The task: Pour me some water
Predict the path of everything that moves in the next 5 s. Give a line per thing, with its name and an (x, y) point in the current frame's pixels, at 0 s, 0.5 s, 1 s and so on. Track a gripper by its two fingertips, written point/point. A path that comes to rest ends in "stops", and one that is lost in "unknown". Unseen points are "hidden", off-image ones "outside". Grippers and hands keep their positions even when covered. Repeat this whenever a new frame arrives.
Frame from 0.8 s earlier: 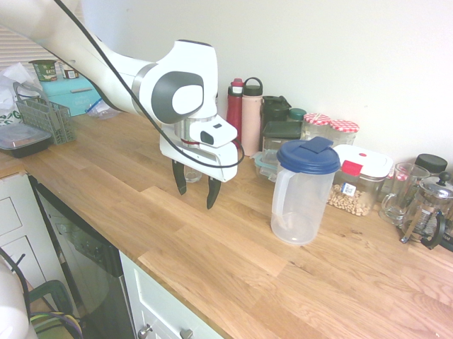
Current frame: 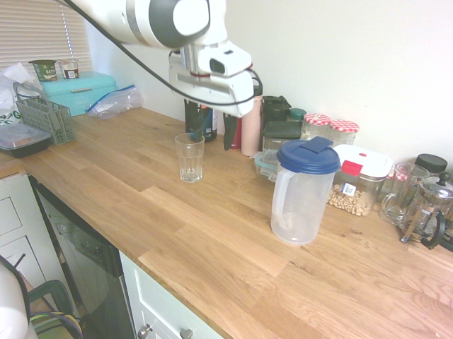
clear plastic pitcher with blue lid: (303, 191) (303, 191) (303, 191) (304, 191) (306, 188) (308, 185) (277, 149) (212, 121) (202, 121) (214, 130) (219, 128)
gripper: (226, 150)/(200, 139) (262, 137)/(228, 124) (296, 177)/(261, 160) (304, 197)/(271, 180) (302, 187)/(282, 177) (293, 185)/(285, 181) (274, 150)/(271, 149) (203, 111)/(200, 111) (205, 103)/(202, 103) (217, 103)/(214, 103) (226, 109)/(224, 110)

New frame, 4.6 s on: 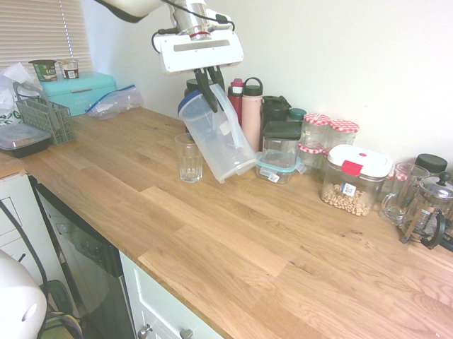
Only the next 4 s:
clear plastic pitcher with blue lid: (217, 132) (219, 127) (222, 121) (222, 116) (247, 128) (305, 157) (322, 174) (328, 186) (334, 198)
gripper: (221, 104)/(219, 105) (226, 111)/(224, 111) (228, 111)/(226, 111) (230, 91)/(228, 91) (248, 110)/(245, 110) (317, 144)/(313, 144) (326, 176)/(323, 176) (345, 200)/(342, 199) (348, 200)/(345, 199)

